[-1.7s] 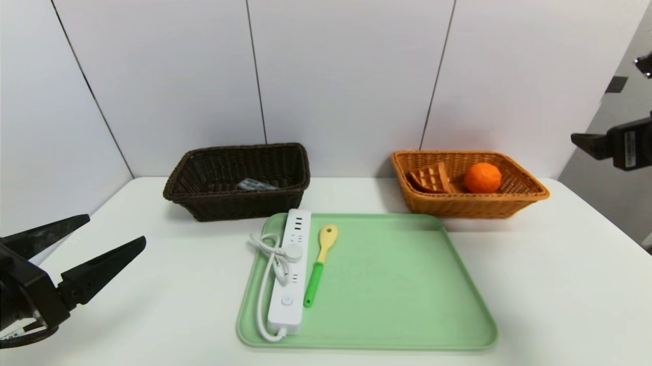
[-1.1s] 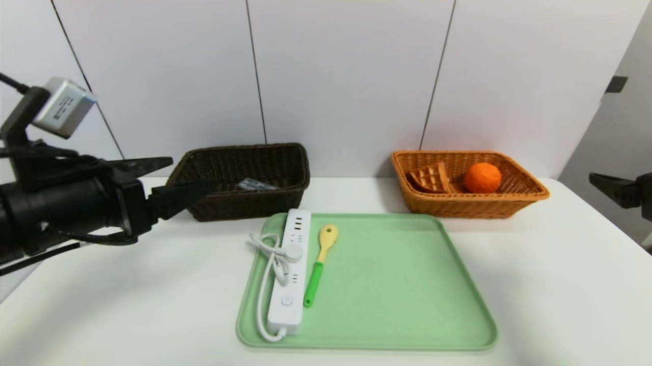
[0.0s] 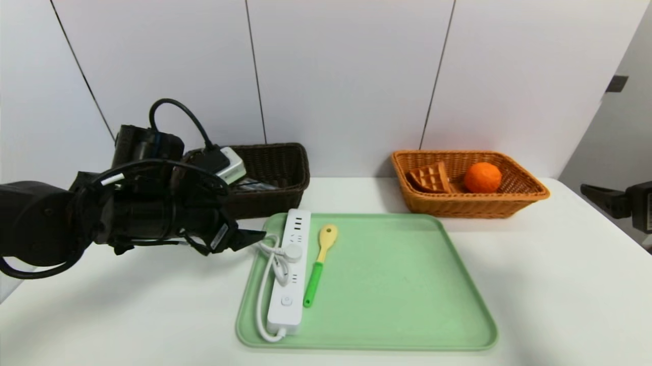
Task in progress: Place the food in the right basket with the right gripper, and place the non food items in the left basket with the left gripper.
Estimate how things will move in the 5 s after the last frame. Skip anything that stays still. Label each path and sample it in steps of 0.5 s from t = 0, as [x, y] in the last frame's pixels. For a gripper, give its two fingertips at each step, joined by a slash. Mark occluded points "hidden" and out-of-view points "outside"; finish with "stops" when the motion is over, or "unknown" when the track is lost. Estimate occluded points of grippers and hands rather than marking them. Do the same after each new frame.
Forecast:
white power strip with cord: [286, 273] [286, 273] [286, 273] [286, 273] [286, 273] [286, 273] [286, 273] [286, 273] [290, 269] [293, 256] [300, 218]
robot's left gripper: [237, 200]/[265, 234] [250, 192]/[268, 234] [243, 201]/[254, 250] [238, 209]/[248, 258] [244, 217]/[252, 264] [254, 217]/[261, 264] [264, 220]/[270, 267] [266, 223]/[272, 271] [268, 236]/[270, 258] [269, 246]/[269, 250] [271, 202]/[272, 205]
robot's right gripper: [593, 192]/outside [588, 200]/outside [587, 203]/outside [584, 206]/outside [579, 207]/[651, 192] [578, 210]/[649, 195] [577, 210]/[649, 196] [577, 211]/[648, 197] [575, 212]/[646, 198] [575, 213]/[646, 199] [569, 223]/[638, 209]

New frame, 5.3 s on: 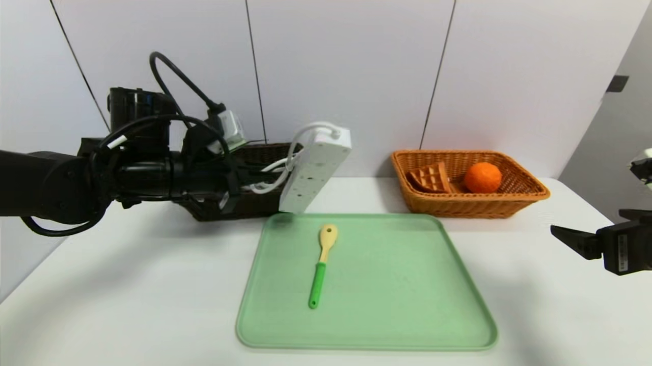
white power strip with cord: [311, 169] [283, 217] [285, 233] [289, 246] [292, 259] stops
wooden spoon with green handle: [322, 264] [322, 264] [319, 269] [317, 274] [314, 280] stops
robot's left gripper: [273, 170]/[274, 173] [277, 119]/[278, 120] [274, 96]/[275, 97] [268, 114]/[268, 115] [241, 127]/[259, 146] [220, 210]/[238, 257] [216, 249]/[227, 313] [241, 247]/[252, 311] [249, 266]/[258, 332] [256, 266]/[267, 328] [258, 271]/[268, 333]
robot's right gripper: [561, 233]/[629, 218] [555, 241]/[622, 225] [549, 244]/[615, 227] [550, 245]/[616, 228] [550, 247]/[615, 230] [549, 250]/[615, 233] stops

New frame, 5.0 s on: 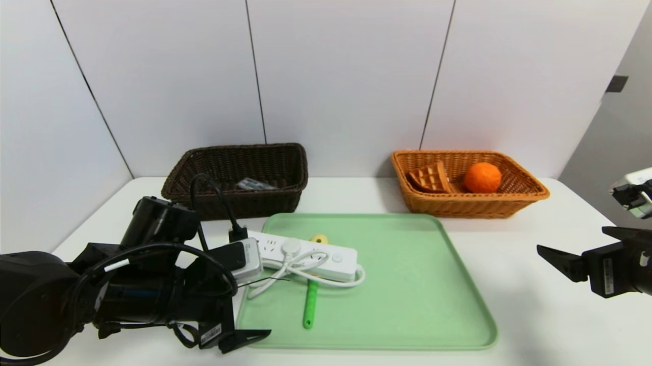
white power strip with cord: [292, 259] [296, 255] [297, 255] [297, 255] [297, 255] [298, 255] [301, 259] [305, 259] [313, 247] [322, 222] [319, 170]
robot's left gripper: [258, 271]/[268, 333] [263, 266]/[276, 323] [264, 266]/[279, 321] [263, 271]/[277, 327] [266, 275]/[282, 332] [268, 279]/[281, 329] [274, 302]/[275, 305] [274, 301]/[274, 303] [285, 243]/[286, 245] [289, 202]/[290, 204] [289, 141]/[290, 142]

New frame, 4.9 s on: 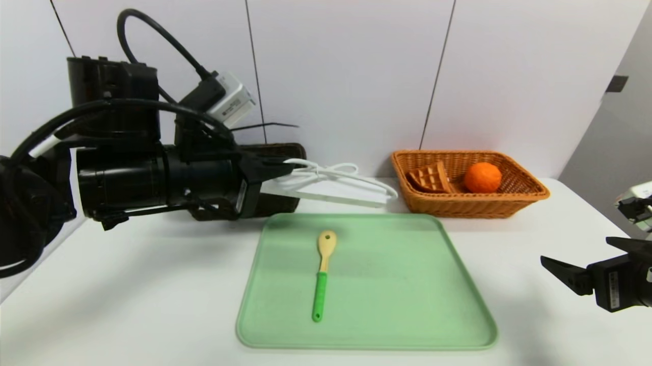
white power strip with cord: [324, 186] [306, 127] [265, 133] [249, 146] [245, 157] [240, 163] [242, 166] [246, 173] stops
robot's left gripper: [290, 163]/[292, 164] [266, 102]/[268, 103] [234, 114]/[236, 115] [225, 127]/[226, 128] [226, 139]/[228, 140] [226, 143]/[227, 143] [220, 138]/[233, 144] [212, 117]/[240, 129] [247, 135]/[284, 157] [232, 181]/[281, 207] [229, 222]/[289, 240]
robot's right gripper: [552, 264]/[617, 246] [552, 264]/[617, 246] [551, 262]/[616, 244] [547, 222]/[615, 206] [544, 218]/[611, 202] [543, 219]/[609, 204] [542, 221]/[609, 205] [541, 222]/[607, 206] [539, 226]/[604, 209] [538, 236]/[602, 219] [538, 247]/[602, 229]

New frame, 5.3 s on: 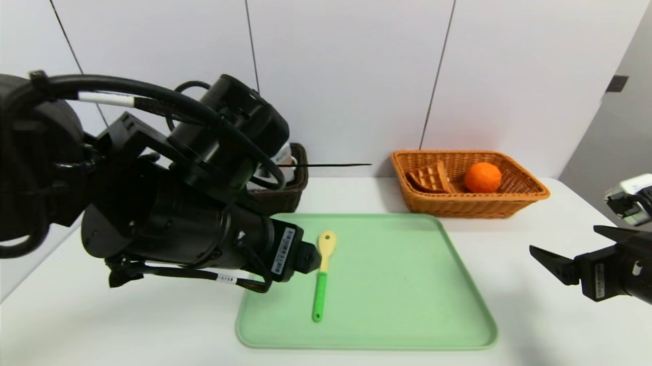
wooden spoon with green handle: [323, 274] [323, 274] [323, 274] [323, 274] [323, 274] [323, 274] [323, 274] [315, 272] [306, 255] [273, 193] [230, 104]
robot's left gripper: [253, 240]/[316, 258] [274, 254]/[333, 272] [291, 262]/[346, 277] [292, 269]/[344, 283] [295, 268]/[346, 281] [296, 266]/[345, 279] [304, 267]/[334, 275] [311, 267]/[315, 268] [308, 258]/[312, 259] [279, 202]/[283, 203] [222, 96]/[226, 96]

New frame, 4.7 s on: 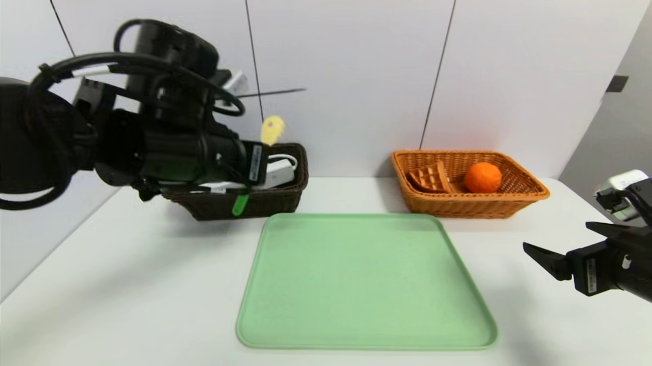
wooden spoon with green handle: [257, 165] [217, 74] [208, 111] [213, 131] [217, 138] [218, 142] [217, 141] [219, 143] [225, 161] [230, 175] [230, 175]
robot's left gripper: [257, 164]/[261, 165] [214, 77]/[218, 78] [205, 112]/[208, 112] [213, 133]/[215, 134] [217, 139]/[220, 141] [219, 142]/[222, 144] [218, 141]/[221, 142] [217, 137]/[220, 139] [211, 141]/[221, 148] [201, 125]/[226, 140] [160, 118]/[201, 128]
robot's right gripper: [534, 249]/[596, 230] [532, 251]/[594, 231] [531, 251]/[593, 233] [529, 250]/[590, 232] [524, 249]/[584, 231] [519, 244]/[578, 226] [518, 239]/[578, 221] [519, 237]/[579, 220] [520, 236]/[580, 219] [521, 232]/[581, 215] [525, 211]/[589, 195]

